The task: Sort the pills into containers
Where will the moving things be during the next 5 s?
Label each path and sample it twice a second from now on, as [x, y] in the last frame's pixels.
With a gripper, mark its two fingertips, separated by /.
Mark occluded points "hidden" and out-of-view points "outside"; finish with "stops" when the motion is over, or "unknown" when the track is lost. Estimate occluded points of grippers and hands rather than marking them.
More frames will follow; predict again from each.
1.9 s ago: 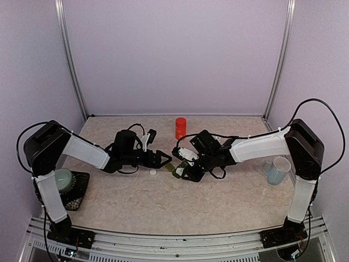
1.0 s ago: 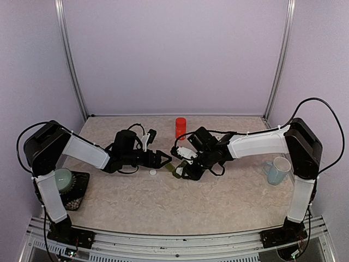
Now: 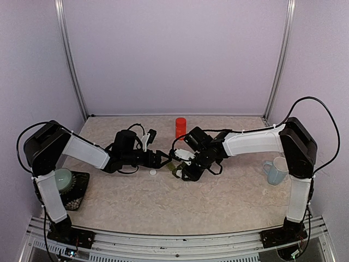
white pill bottle: [181, 174] [181, 172] [180, 171] [180, 171] [181, 171] [182, 172] [185, 171] [186, 167] [192, 166] [198, 166] [202, 163]
robot's left gripper: [158, 157]/[170, 159] [158, 157]/[170, 159] [158, 157]/[170, 159] [158, 157]/[170, 159] [158, 157]/[170, 159] [158, 157]/[170, 159] [158, 157]/[170, 159] [156, 158]/[168, 159] [149, 156]/[165, 157] [148, 163]/[163, 166] [149, 169]/[161, 172]
robot's right gripper: [184, 179]/[187, 174] [184, 178]/[187, 173] [182, 176]/[186, 171] [183, 177]/[186, 172] [182, 176]/[185, 170] [182, 177]/[186, 172] [184, 176]/[187, 171] [183, 172]/[186, 167] [189, 173]/[193, 167] [194, 172]/[198, 166] [199, 167]/[203, 161]

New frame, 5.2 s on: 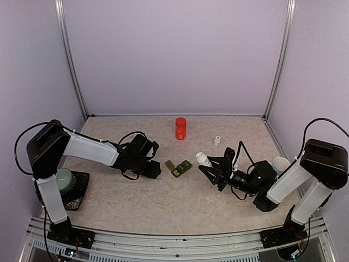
white pill bottle: [204, 160] [206, 158] [203, 161] [199, 164] [196, 167] [197, 165] [197, 163] [197, 162] stops
white bottle cap: hidden hidden hidden hidden [182, 151] [185, 152] [190, 154] [192, 154] stops
robot's left gripper: [149, 170]/[160, 172] [151, 170]/[158, 172] [152, 169]/[157, 170] [163, 151]/[168, 152] [179, 146]/[184, 147] [187, 149]/[191, 151] [190, 151]/[194, 152] [190, 150]/[194, 152] [190, 151]/[194, 152] [190, 151]/[195, 152] [192, 148]/[196, 150]
robot's right gripper: [200, 166]/[204, 159] [201, 163]/[205, 157] [201, 164]/[205, 157] [197, 170]/[200, 163] [193, 174]/[196, 166] [192, 171]/[195, 163] [193, 169]/[196, 160] [193, 167]/[196, 159] [194, 166]/[197, 158] [193, 167]/[196, 159] [195, 164]/[198, 156]

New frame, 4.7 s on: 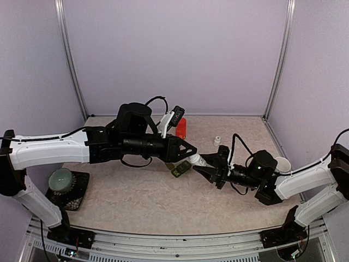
white pill bottle: [197, 160] [199, 160] [201, 160] [202, 159] [203, 158] [202, 158] [203, 158] [204, 157] [204, 155] [204, 153] [202, 153]
white bottle cap: [193, 154] [193, 155] [195, 155] [197, 154] [198, 154] [196, 153] [196, 153] [198, 151] [198, 149] [198, 147] [196, 146]
robot's left gripper: [191, 150]/[195, 151] [191, 149]/[196, 150] [193, 151]/[197, 153] [193, 152]/[201, 155] [189, 146]/[200, 150] [187, 149]/[197, 153] [187, 148]/[197, 152] [189, 147]/[198, 152] [189, 150]/[198, 154] [183, 155]/[191, 159] [191, 143]/[200, 148]
robot's right gripper: [194, 166]/[197, 158] [196, 164]/[199, 155] [196, 167]/[198, 158] [197, 166]/[199, 157] [197, 164]/[200, 155] [197, 164]/[200, 156] [198, 164]/[201, 156] [199, 163]/[202, 154] [199, 161]/[202, 153] [201, 158]/[204, 150] [197, 158]/[200, 150]

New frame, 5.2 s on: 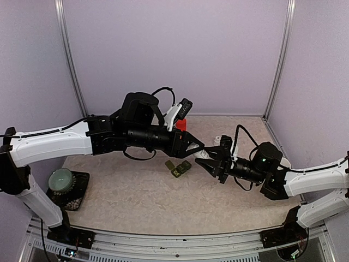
white pill bottle: [201, 153] [203, 153] [203, 150] [202, 150] [202, 151] [204, 152] [205, 155] [206, 157] [205, 156] [204, 154] [205, 161]
white bottle cap: [195, 147] [196, 146] [196, 144] [195, 144] [196, 145] [197, 146] [199, 148] [200, 150] [199, 150] [198, 148] [198, 156]
robot's left gripper: [194, 143]/[203, 147] [187, 146]/[197, 151] [179, 152]/[188, 156] [184, 136]/[192, 139] [192, 144]/[197, 146] [193, 147]/[198, 149] [196, 149]/[200, 152] [200, 149]/[202, 154] [197, 155]/[199, 175] [187, 147]/[198, 168] [192, 151]/[203, 158]
robot's right gripper: [196, 159]/[199, 151] [198, 158]/[201, 150] [202, 153]/[205, 144] [198, 157]/[201, 149] [198, 158]/[201, 150] [197, 160]/[201, 151] [200, 162]/[202, 154] [205, 164]/[203, 156] [203, 169]/[200, 164] [204, 162]/[203, 155] [202, 169]/[202, 161]

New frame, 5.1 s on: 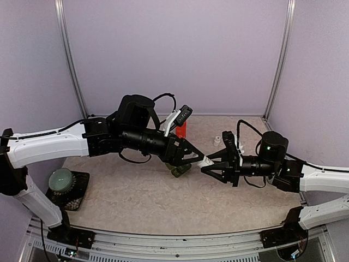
white pill bottle: [205, 162] [207, 162] [207, 162] [206, 165] [204, 172] [205, 169] [205, 165] [206, 165] [213, 159] [212, 157] [209, 161]
white bottle cap: [198, 158] [200, 158] [200, 158] [199, 161] [197, 167] [198, 164] [199, 160] [199, 160] [206, 153] [206, 152] [203, 156]
robot's left gripper: [192, 151]/[203, 157] [194, 157]/[201, 160] [193, 159]/[198, 161] [194, 164]/[196, 165] [193, 169]/[195, 173] [196, 167]/[197, 193] [186, 145]/[197, 159] [192, 152]/[207, 160] [190, 160]/[203, 168] [191, 138]/[204, 145] [197, 147]/[209, 152]
robot's right gripper: [202, 169]/[203, 161] [203, 169]/[205, 161] [203, 169]/[205, 161] [202, 172]/[204, 164] [202, 179]/[201, 173] [204, 179]/[201, 174] [203, 174]/[203, 167] [202, 173]/[202, 165] [215, 163]/[216, 155] [206, 168]/[207, 160] [206, 170]/[207, 163]

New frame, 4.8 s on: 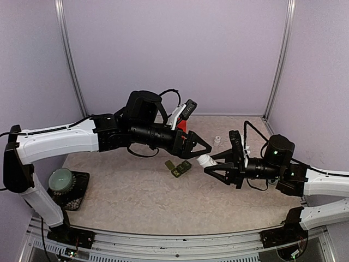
white pill bottle: [208, 162] [213, 157] [214, 155] [208, 164] [208, 165] [208, 169] [208, 181] [206, 179] [200, 171] [193, 173] [195, 173]
white bottle cap: [202, 158] [207, 152] [208, 150] [202, 160] [202, 161] [202, 164] [200, 176] [197, 174] [192, 167] [186, 169] [188, 169]
robot's left gripper: [196, 144]/[210, 150] [196, 150]/[207, 155] [193, 164]/[202, 170] [201, 151]/[207, 157] [200, 158]/[204, 160] [201, 164]/[203, 168] [202, 175]/[201, 183] [200, 183]/[200, 192] [190, 164]/[192, 168] [185, 169]/[189, 172] [185, 170]/[190, 172]
robot's right gripper: [205, 169]/[206, 162] [210, 169]/[211, 162] [214, 161]/[215, 154] [205, 169]/[206, 162] [205, 170]/[206, 163] [206, 175]/[205, 168] [209, 183]/[204, 182] [206, 169]/[199, 170] [210, 166]/[212, 150] [193, 185]/[200, 165] [191, 182]/[196, 169]

